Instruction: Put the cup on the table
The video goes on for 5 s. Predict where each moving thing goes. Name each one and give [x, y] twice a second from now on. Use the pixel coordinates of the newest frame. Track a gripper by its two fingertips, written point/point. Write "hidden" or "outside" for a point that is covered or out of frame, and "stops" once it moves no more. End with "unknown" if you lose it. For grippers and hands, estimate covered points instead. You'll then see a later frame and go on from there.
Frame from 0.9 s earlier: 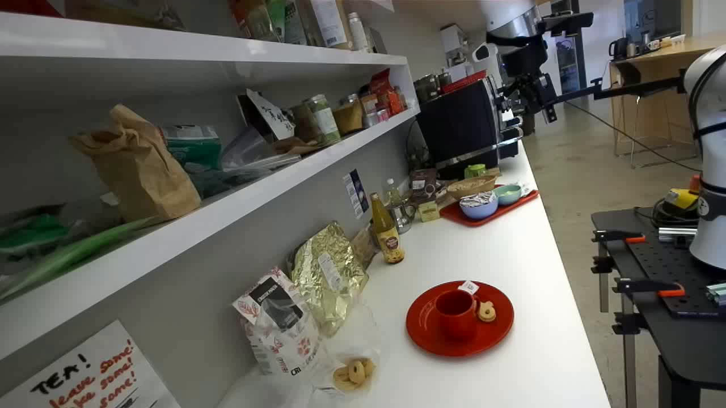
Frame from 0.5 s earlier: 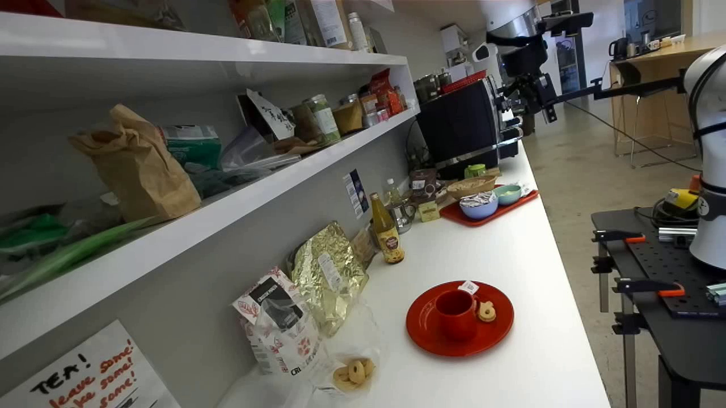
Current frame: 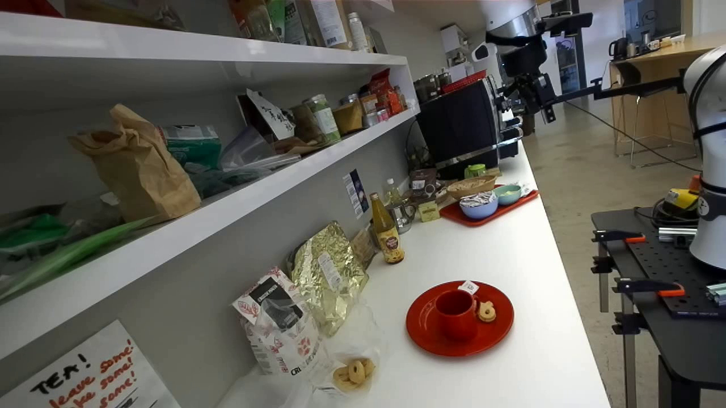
gripper: [534, 113]/[548, 123] [500, 127]/[510, 136] [463, 161]/[465, 169] [454, 201]/[452, 214] [450, 226]/[445, 243] [458, 247]/[452, 267] [463, 253]/[458, 274] [459, 256]/[449, 277] [456, 262]/[444, 284] [460, 270]/[450, 294] [463, 273]/[452, 297]

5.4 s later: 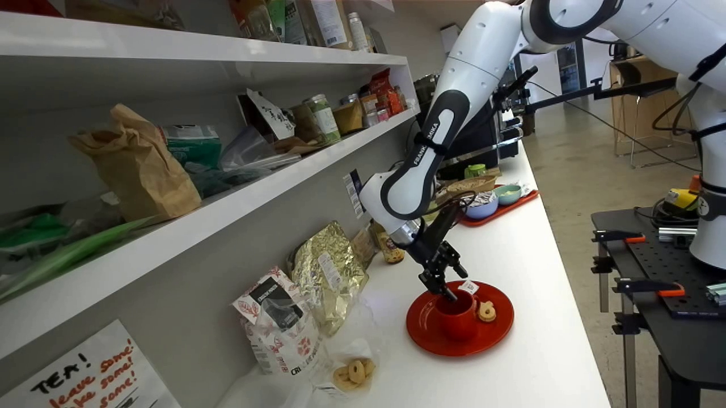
red mug: [456, 314] [456, 312] [457, 309] [445, 287] [436, 263] [446, 251] [462, 246] [474, 249] [478, 259] [482, 263] [483, 266]
gripper: [465, 277]/[455, 299] [466, 288]/[462, 297] [466, 289]/[465, 293] [448, 268]/[447, 270] [439, 243]/[438, 244] [449, 233]/[448, 235] [469, 228]/[468, 229] [479, 233]/[478, 233] [484, 242]/[482, 243] [487, 246]/[485, 247] [490, 245]/[485, 248]

